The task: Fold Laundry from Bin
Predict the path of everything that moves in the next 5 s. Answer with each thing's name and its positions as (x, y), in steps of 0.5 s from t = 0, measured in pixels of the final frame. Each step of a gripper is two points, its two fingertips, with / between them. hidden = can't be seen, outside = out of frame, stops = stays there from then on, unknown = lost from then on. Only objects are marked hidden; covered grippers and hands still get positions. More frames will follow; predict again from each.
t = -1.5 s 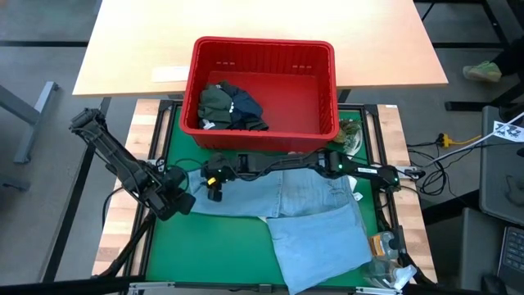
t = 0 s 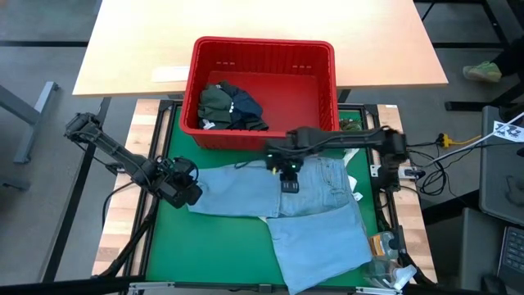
robot's left gripper: (194, 179)/(198, 183) (194, 179)/(198, 183) (194, 179)/(198, 183) (194, 179)/(198, 183) (195, 179)/(199, 183) (195, 179)/(199, 183) (195, 180)/(199, 183) (194, 185)/(198, 189) (190, 194)/(194, 197) (192, 201)/(196, 204) (195, 218)/(198, 222)
robot's right gripper: (284, 181)/(284, 174) (288, 185)/(293, 182) (278, 176)/(283, 174) (275, 177)/(280, 174) (272, 176)/(273, 175) (257, 161)/(257, 160) (269, 154)/(270, 153) (268, 161)/(271, 157) (273, 168)/(279, 161) (257, 194)/(259, 185) (252, 191)/(254, 181)

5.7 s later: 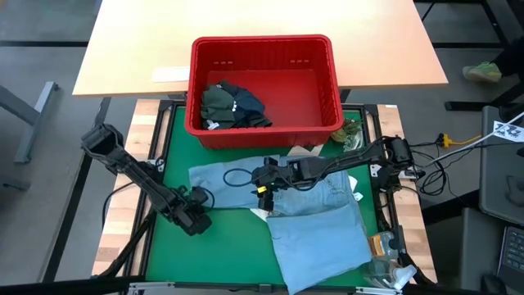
robot's left gripper: (202, 207)/(205, 212) (202, 197)/(205, 201) (203, 191)/(206, 196) (202, 181)/(205, 186) (203, 177)/(205, 183) (206, 175)/(208, 183) (201, 171)/(204, 180) (203, 168)/(205, 175) (201, 170)/(201, 171) (201, 186)/(201, 186) (196, 206)/(196, 206)
robot's right gripper: (252, 191)/(253, 181) (252, 191)/(253, 181) (252, 191)/(254, 181) (252, 189)/(254, 179) (256, 183)/(258, 173) (256, 183)/(259, 173) (258, 184)/(261, 174) (266, 178)/(269, 169) (267, 179)/(269, 170) (268, 179)/(270, 171) (271, 182)/(273, 173)

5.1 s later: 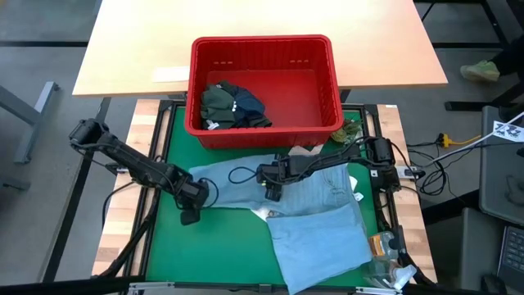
robot's left gripper: (195, 209)/(195, 209) (188, 219)/(188, 222) (204, 203)/(204, 204) (201, 196)/(201, 197) (198, 202)/(199, 203) (198, 184)/(199, 185) (196, 179)/(197, 180) (195, 175)/(195, 176) (194, 184)/(195, 185) (187, 180)/(194, 184) (191, 183)/(199, 184)
robot's right gripper: (271, 183)/(273, 174) (272, 184)/(274, 175) (270, 188)/(272, 179) (272, 200)/(273, 191) (279, 204)/(280, 195) (277, 202)/(277, 193) (277, 203)/(278, 194) (280, 205)/(281, 196) (275, 204)/(276, 195) stops

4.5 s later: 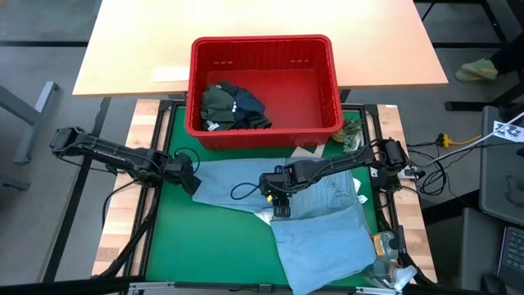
light blue jeans: (299, 215) (299, 215) (299, 215) (296, 215) (284, 215) (270, 216) (280, 216) (292, 221) stops
robot's left gripper: (187, 180)/(194, 184) (191, 183)/(199, 184) (197, 181)/(203, 182) (205, 185)/(205, 185) (185, 182)/(185, 182) (161, 186)/(161, 186) (208, 172)/(208, 172) (267, 171)/(267, 171) (297, 176)/(297, 176) (304, 181)/(304, 181) (302, 182)/(303, 182)
robot's right gripper: (275, 202)/(275, 193) (276, 202)/(276, 192) (276, 201)/(276, 192) (278, 194)/(278, 184) (281, 186)/(282, 176) (281, 186)/(282, 176) (293, 184)/(293, 174) (310, 172)/(311, 160) (317, 161)/(319, 149) stops

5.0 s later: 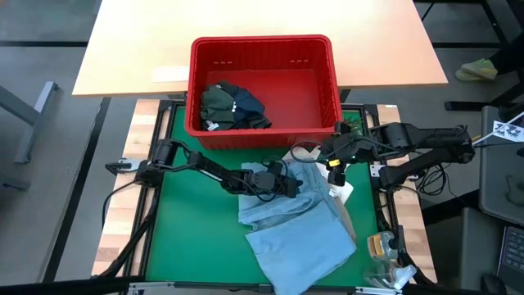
robot's left gripper: (302, 182)/(303, 182) (306, 176)/(309, 179) (308, 185)/(307, 188) (295, 178)/(295, 180) (265, 201)/(265, 202) (265, 203)/(265, 204) (262, 203)/(262, 203) (251, 202)/(251, 203) (248, 213)/(248, 213) (254, 213)/(254, 213) (254, 213)/(254, 213)
robot's right gripper: (317, 161)/(319, 150) (317, 163)/(318, 151) (311, 178)/(312, 168) (309, 181)/(310, 171) (303, 189)/(305, 179) (309, 172)/(316, 166) (306, 174)/(313, 169) (306, 174)/(308, 173) (294, 162)/(294, 162) (298, 163)/(300, 160) (303, 165)/(307, 157)

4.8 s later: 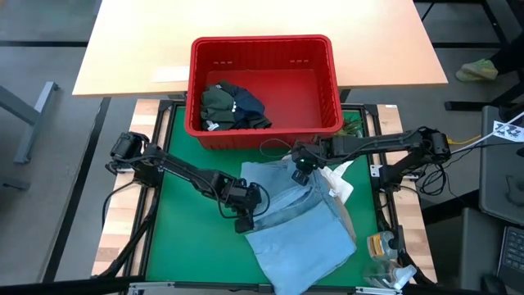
robot's left gripper: (254, 213)/(254, 213) (254, 213)/(254, 213) (253, 218)/(253, 218) (254, 229)/(254, 229) (253, 229)/(253, 229) (254, 219)/(254, 228) (250, 216)/(250, 227) (248, 221)/(249, 225) (247, 220)/(247, 220) (249, 229)/(251, 234) (251, 213)/(253, 218)
robot's right gripper: (298, 164)/(301, 159) (307, 163)/(312, 154) (301, 198)/(303, 188) (310, 207)/(311, 197) (307, 207)/(308, 197) (301, 209)/(302, 198) (301, 208)/(301, 197) (301, 207)/(301, 196) (310, 207)/(312, 197) (316, 211)/(318, 201) (297, 213)/(298, 202)

